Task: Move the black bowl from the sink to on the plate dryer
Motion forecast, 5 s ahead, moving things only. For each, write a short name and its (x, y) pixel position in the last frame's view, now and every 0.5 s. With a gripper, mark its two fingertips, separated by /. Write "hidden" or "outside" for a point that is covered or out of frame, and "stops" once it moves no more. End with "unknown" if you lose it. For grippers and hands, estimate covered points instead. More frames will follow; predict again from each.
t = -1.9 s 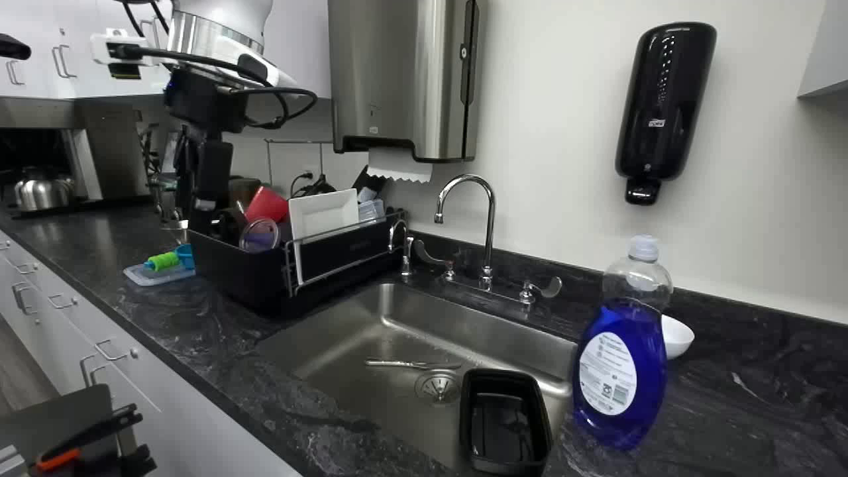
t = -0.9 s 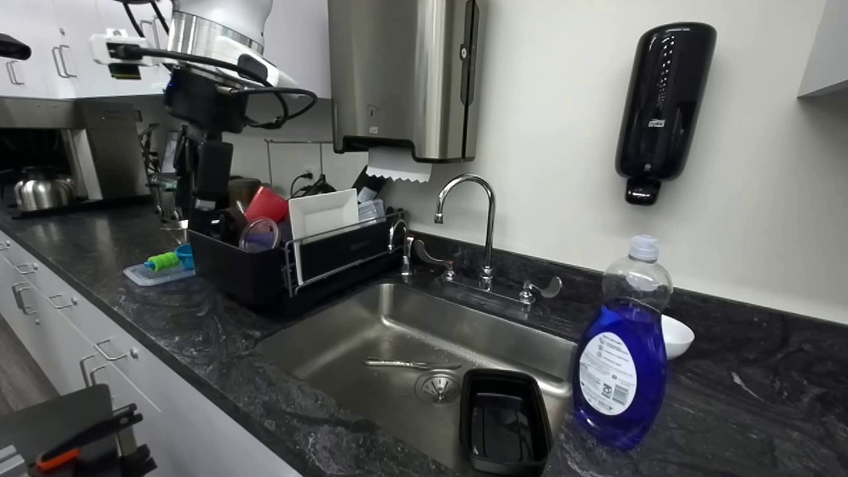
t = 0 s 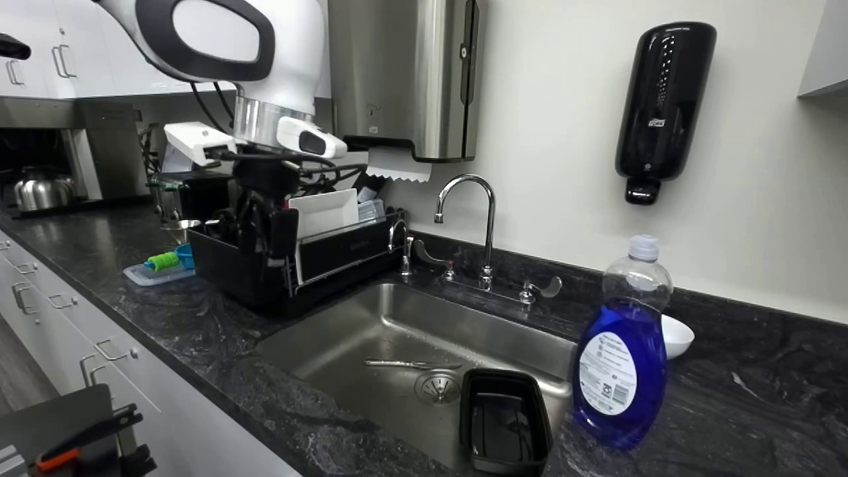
gripper: (269, 280)/(246, 256) (311, 305)/(277, 281) (365, 316)/(329, 296) (389, 319)/(353, 301) (389, 318)/(352, 300) (394, 323)/(358, 308) (431, 351)/(393, 337) (478, 368)/(437, 356) (491, 374)/(449, 364) (487, 388)/(445, 378) (479, 393)/(448, 386)

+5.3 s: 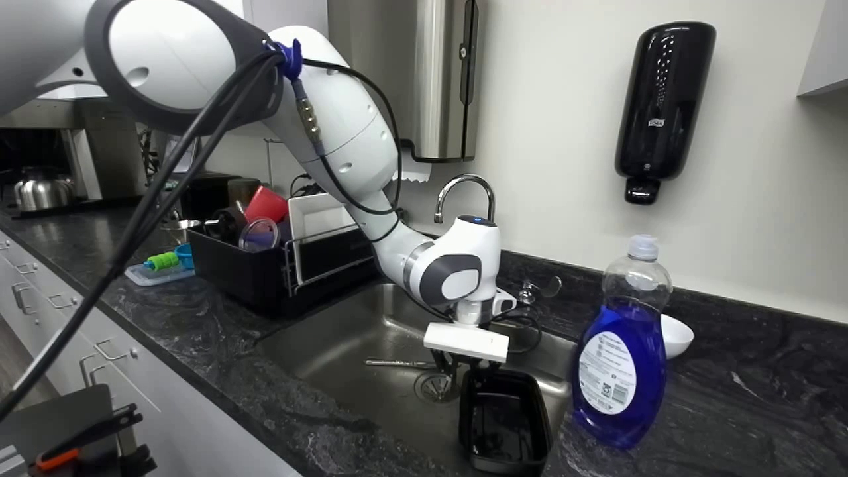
black rectangular bowl: (505, 421) (500, 410) (498, 392) (487, 372) (472, 357) (446, 338) (429, 315) (420, 306) (393, 288) (366, 270) (348, 257)
gripper: (473, 393)/(454, 389) (471, 385)/(467, 385) (477, 352)/(474, 352) (471, 334)/(468, 333) (460, 317)/(457, 317) (438, 299)/(435, 298) (421, 271)/(418, 270) (415, 260)/(412, 259) (391, 236)/(388, 234) (368, 221)/(365, 219) (355, 210)/(352, 208)

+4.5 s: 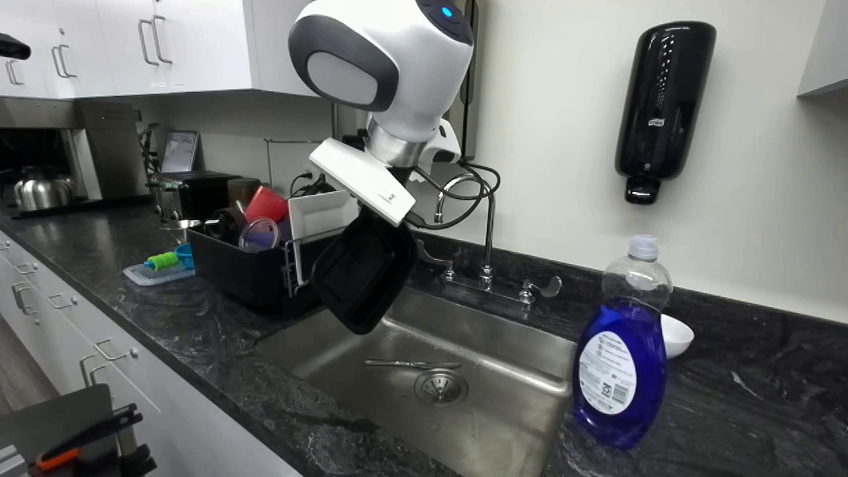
black rectangular bowl: (364, 269) (347, 257) (338, 232) (329, 211) (323, 195) (325, 191) (325, 192) (325, 191) (311, 157) (285, 136) (266, 141)
gripper: (367, 220)/(364, 218) (355, 209)/(352, 207) (349, 189)/(346, 186) (340, 170)/(338, 168) (331, 151)/(329, 148) (336, 151)/(333, 148) (336, 151)/(333, 148) (336, 151)/(333, 148) (322, 118)/(319, 115) (284, 79)/(281, 76) (270, 101)/(267, 98)

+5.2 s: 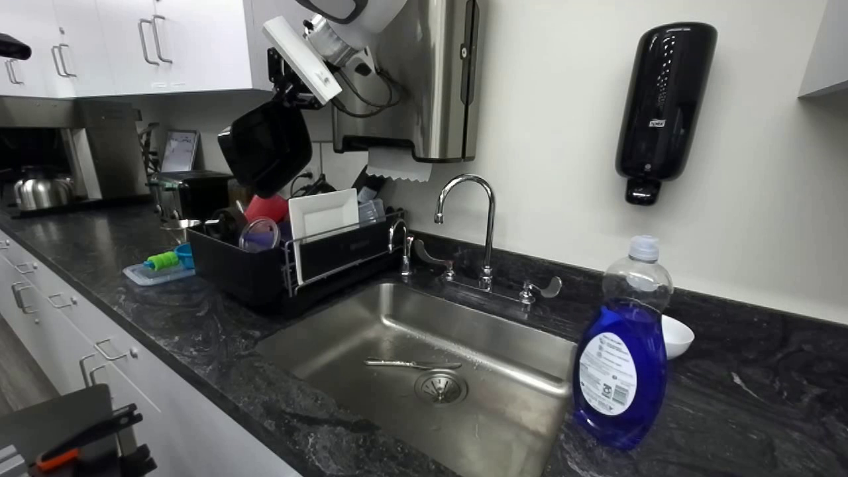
black rectangular bowl: (265, 147) (293, 154) (303, 164) (301, 177) (297, 186) (294, 192) (308, 196) stops
gripper: (275, 107)/(272, 105) (306, 120)/(304, 117) (316, 131)/(315, 129) (315, 144)/(314, 141) (311, 154)/(310, 151) (308, 158)/(306, 155) (311, 171)/(296, 149) (318, 178)/(295, 147) (324, 160)/(298, 129) (341, 145)/(311, 117) (357, 145)/(323, 121)

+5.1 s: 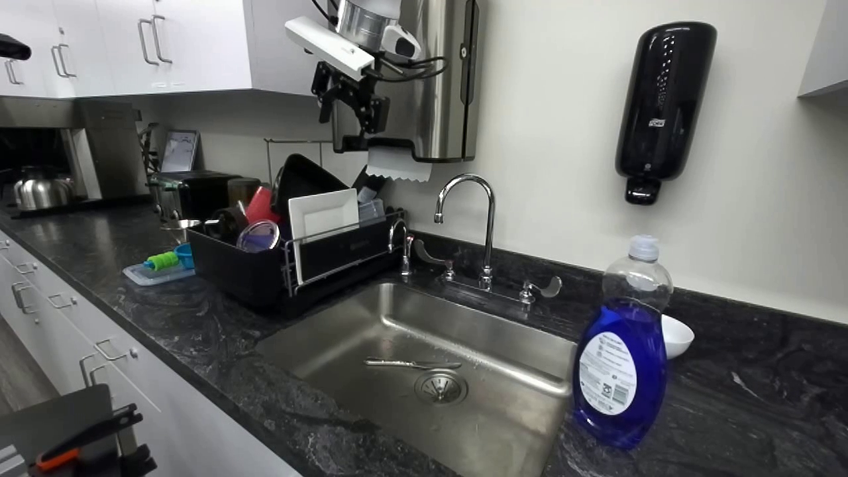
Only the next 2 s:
gripper: (360, 147)/(325, 123) (378, 174)/(341, 153) (397, 215)/(356, 194) (403, 261)/(357, 240) (400, 270)/(353, 250)

